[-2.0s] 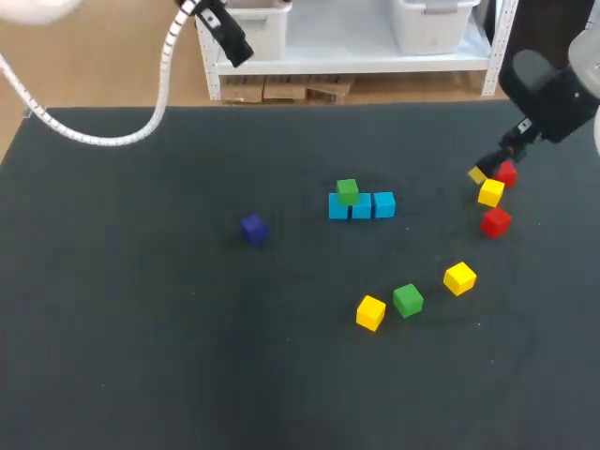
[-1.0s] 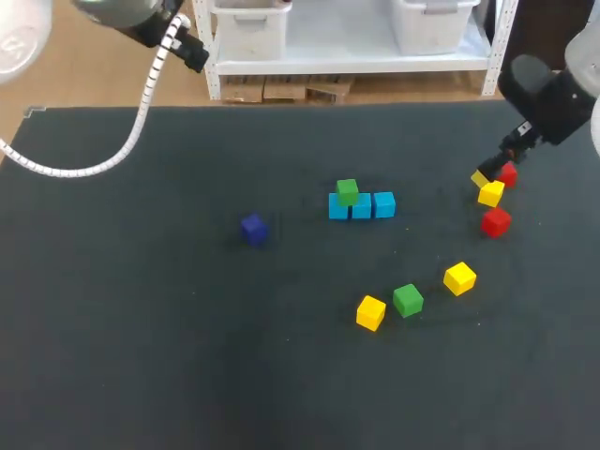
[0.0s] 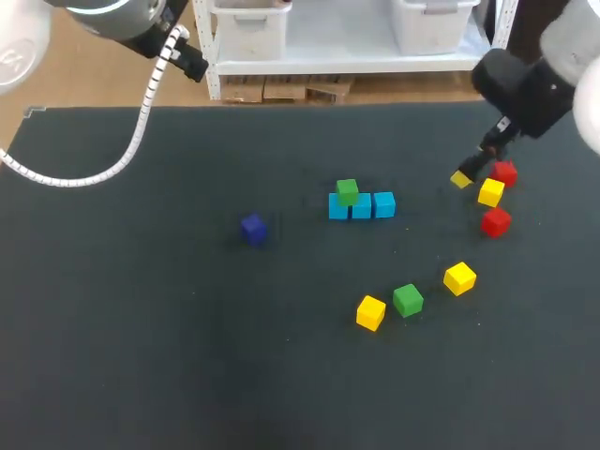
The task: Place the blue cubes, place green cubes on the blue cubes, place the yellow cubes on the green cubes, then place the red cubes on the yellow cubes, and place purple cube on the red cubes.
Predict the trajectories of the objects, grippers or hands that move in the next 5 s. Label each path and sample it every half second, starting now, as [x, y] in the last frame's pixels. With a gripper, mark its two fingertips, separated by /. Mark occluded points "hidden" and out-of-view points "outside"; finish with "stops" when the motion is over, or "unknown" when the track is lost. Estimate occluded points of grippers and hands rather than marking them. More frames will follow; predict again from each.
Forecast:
green cube: [408, 301] [408, 301] [408, 301] [408, 301] [408, 301] [408, 301] [408, 301] [407, 299] [404, 286] [409, 262] [398, 234]
robot's right gripper: [460, 182]/[485, 152] [442, 225]/[454, 186] [447, 285]/[442, 238] [449, 293]/[442, 246] [441, 277]/[427, 229] [420, 297]/[399, 255] [419, 307]/[394, 265] [418, 310]/[400, 278] [412, 300]/[405, 284] [420, 270]/[416, 255] [410, 235]/[406, 221]

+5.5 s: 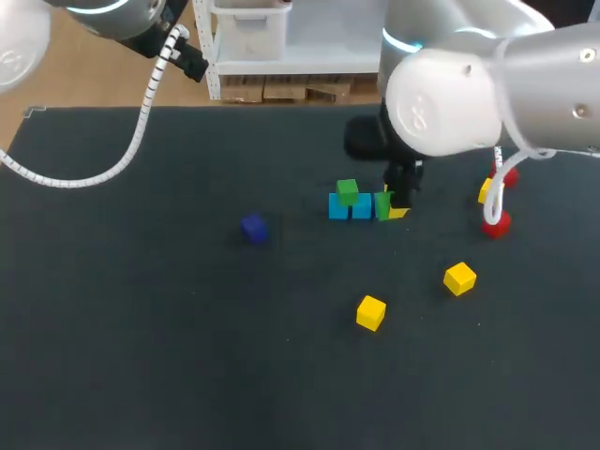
green cube: [387, 206] [385, 204] [383, 202] [381, 199] [376, 193] stops
robot's right gripper: [396, 215]/[392, 201] [392, 216]/[389, 203] [389, 214]/[386, 201] [388, 207]/[385, 195] [383, 202]/[380, 190] stops

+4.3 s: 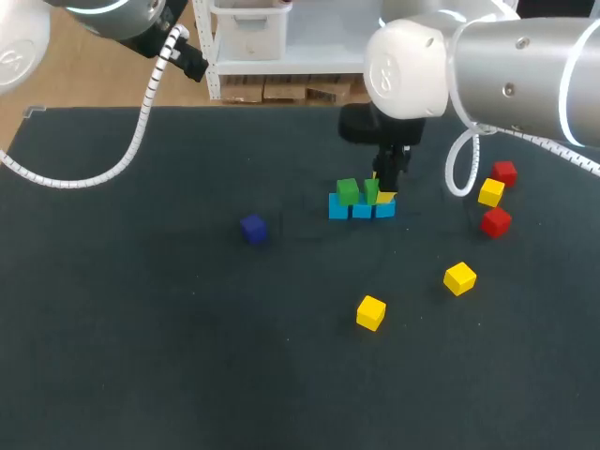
robot's right gripper: [383, 201]/[380, 189] [384, 200]/[381, 189] [385, 206]/[379, 188] [385, 210]/[376, 180] [380, 200]/[377, 189] [380, 201]/[376, 187] [381, 202]/[375, 183] [381, 206]/[374, 181] [380, 211]/[369, 177] [378, 213]/[367, 179] [375, 203]/[371, 188]

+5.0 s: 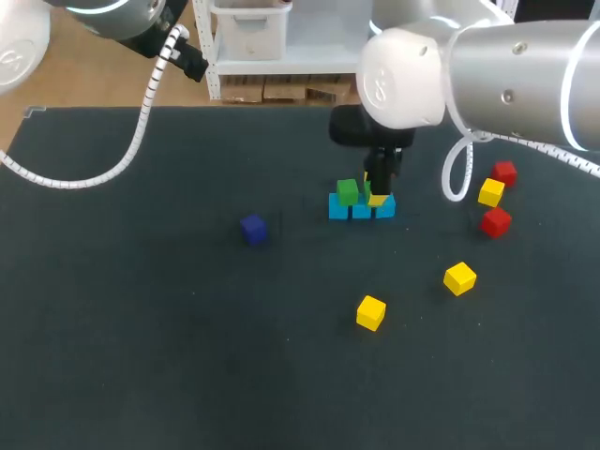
robot's right gripper: [375, 203]/[371, 188] [374, 203]/[370, 191] [375, 203]/[372, 191] [376, 202]/[373, 190] [376, 204]/[373, 191] [378, 214]/[370, 181] [394, 203]/[386, 167] [420, 222]/[411, 183] [435, 241]/[425, 198] [440, 253]/[428, 210] [450, 274]/[431, 232]

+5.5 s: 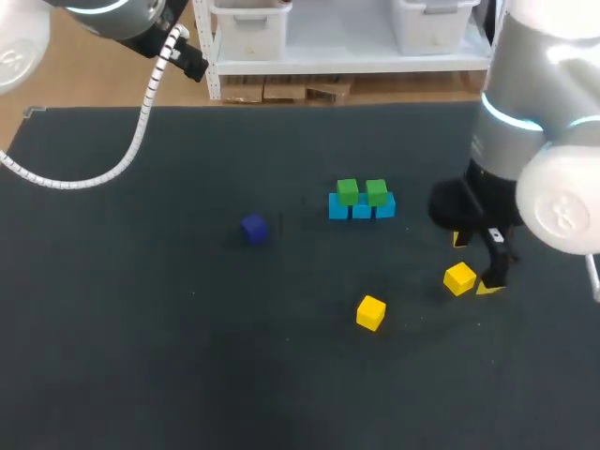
yellow cube: [459, 278] [457, 276] [455, 275] [439, 248] [411, 207] [382, 193] [363, 184] [364, 181] [363, 179] stops
robot's right gripper: [483, 290]/[461, 246] [472, 291]/[448, 247] [463, 280]/[455, 264] [449, 256]/[443, 240] [417, 212]/[413, 195] [376, 195]/[373, 180] [365, 188]/[362, 174] [368, 185]/[366, 172] stops

